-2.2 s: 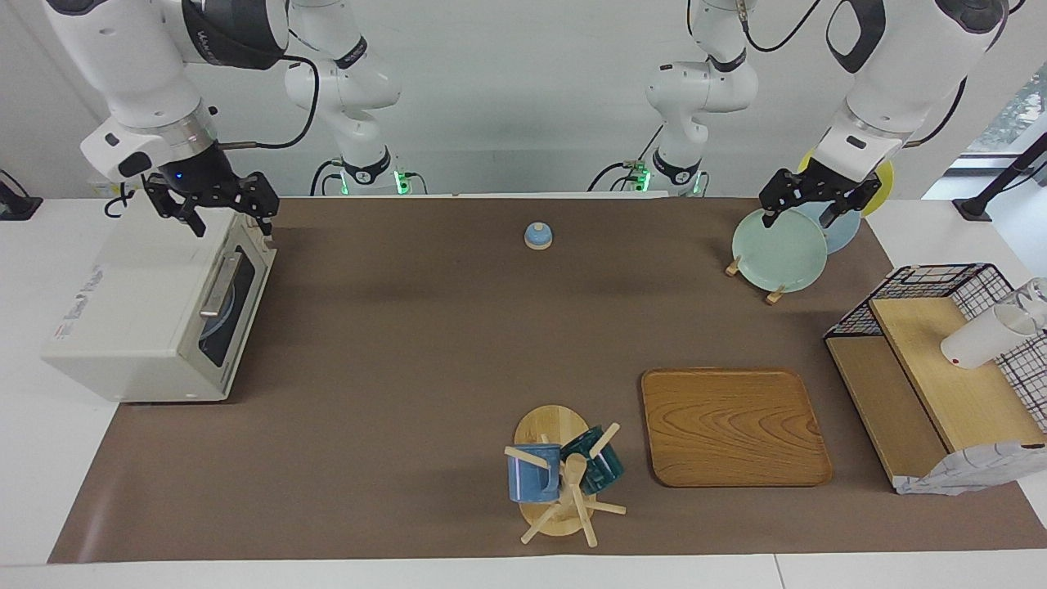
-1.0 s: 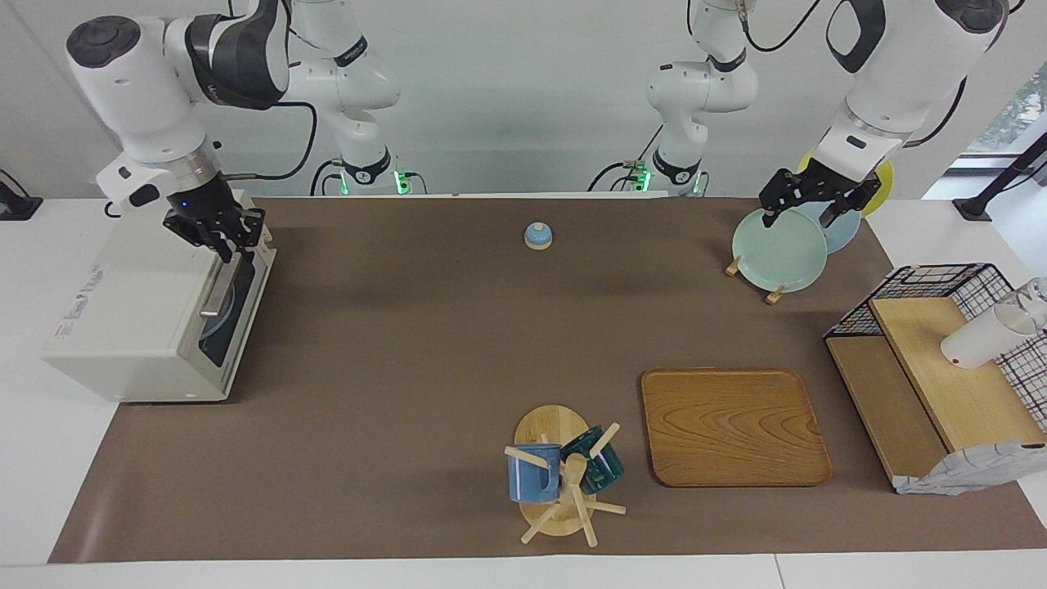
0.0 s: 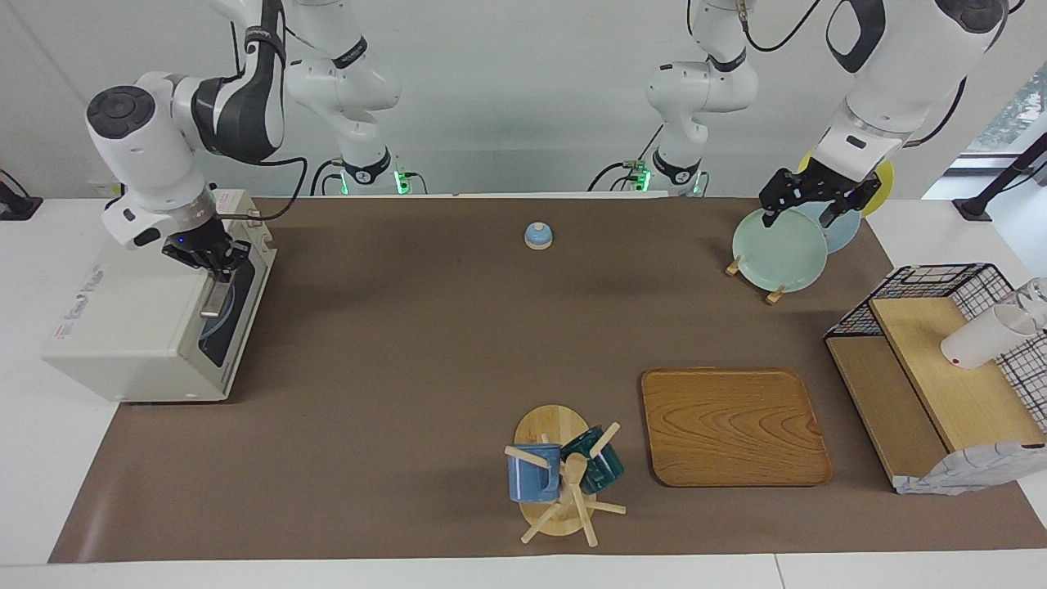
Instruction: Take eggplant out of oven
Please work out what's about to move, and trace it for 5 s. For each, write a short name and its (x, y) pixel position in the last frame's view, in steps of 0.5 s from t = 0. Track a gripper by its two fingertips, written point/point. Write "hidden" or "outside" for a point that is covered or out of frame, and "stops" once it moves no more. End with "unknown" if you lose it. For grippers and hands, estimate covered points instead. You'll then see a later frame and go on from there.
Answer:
toaster oven door: (232, 308) (234, 308) (255, 312) (280, 326) stops
light blue plate: (209, 306) (209, 306) (210, 306) (223, 308) (228, 308) (231, 309) (233, 309) (234, 309) (236, 309) (248, 312) (313, 306)
dark purple eggplant: hidden hidden hidden (210, 306) (217, 306) (224, 308) (222, 309) (224, 309) (228, 308) (242, 309) (306, 303)
robot's right gripper: (224, 278)/(224, 278) (238, 284)/(239, 284) (284, 298)/(284, 298) (323, 328)/(324, 328) (330, 336)/(330, 336) (352, 339)/(352, 339) (299, 313)/(325, 315) (272, 309)/(295, 313) (285, 312)/(296, 313) (282, 304)/(284, 304) (350, 290)/(351, 290)

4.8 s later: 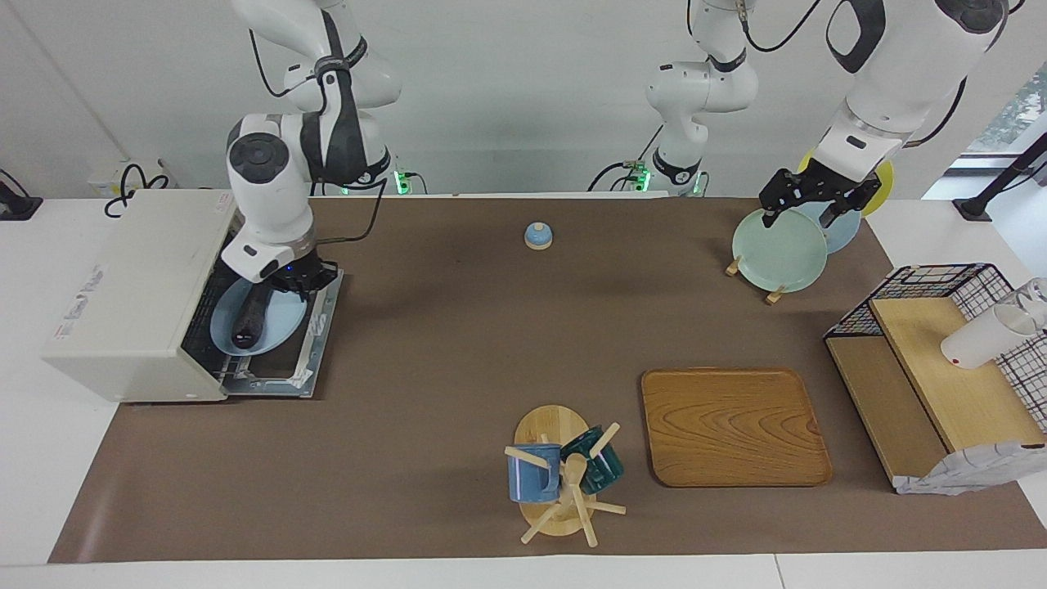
toaster oven door: (285, 330) (285, 330) (285, 330) (285, 330) (285, 330) (285, 330) (285, 330) (285, 330) (285, 329) (264, 316) (238, 308)
light blue plate: (257, 314) (371, 298) (505, 312) (535, 329) stops
dark purple eggplant: (252, 311) (361, 296) (495, 308) (521, 326) (534, 326) (537, 326) (537, 326) (537, 326) (537, 326) (570, 333) (675, 370)
robot's left gripper: (771, 222)/(825, 221) (771, 222)/(825, 221) (771, 222)/(825, 221) (770, 222)/(824, 221) (770, 222)/(824, 221) (713, 233)/(767, 234) (571, 283)/(618, 283) (517, 320)/(560, 321) (518, 322)/(552, 323) (537, 326)/(548, 326) (694, 352)/(708, 352)
robot's right gripper: (305, 298)/(306, 298) (421, 286)/(422, 286) (552, 304)/(553, 305) (579, 325)/(580, 325) (587, 328)/(605, 329) (476, 329)/(480, 329) (369, 337)/(369, 338) (342, 330)/(342, 331) (332, 330)/(332, 330) (312, 311)/(312, 311) (228, 284)/(228, 284)

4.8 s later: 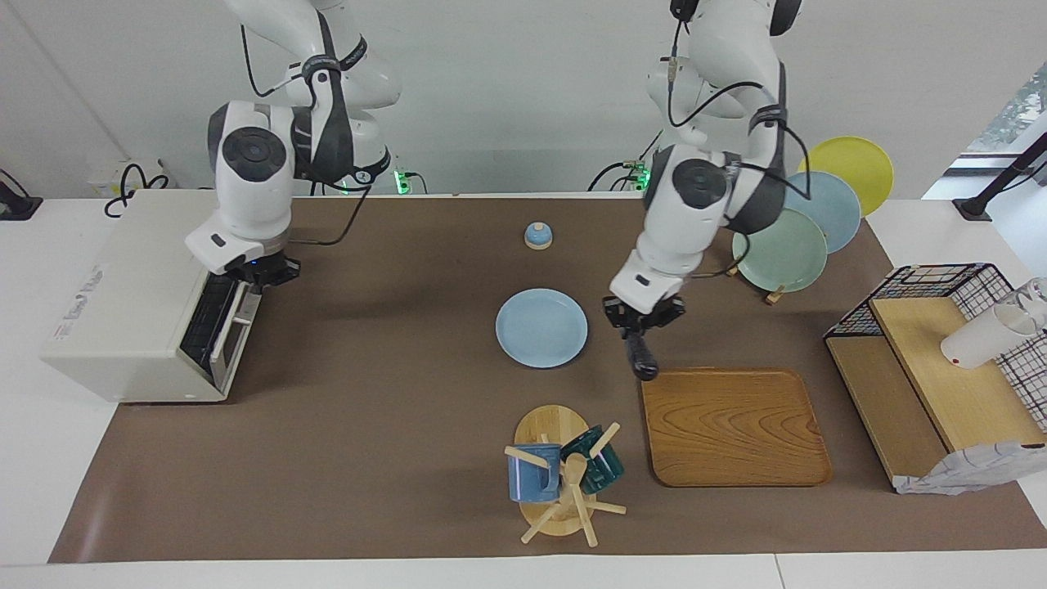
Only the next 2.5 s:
dark purple eggplant: (638, 347) (741, 411) (739, 433) stops
robot's left gripper: (627, 336)/(640, 336) (729, 394)/(742, 393) (727, 419)/(741, 418) (762, 378)/(811, 373) (812, 257)/(865, 251) (780, 228)/(830, 223)
robot's right gripper: (256, 290)/(256, 290) (221, 282)/(229, 283) (220, 253)/(270, 253) (213, 250)/(273, 249) (217, 248)/(277, 246) (215, 241)/(276, 240)

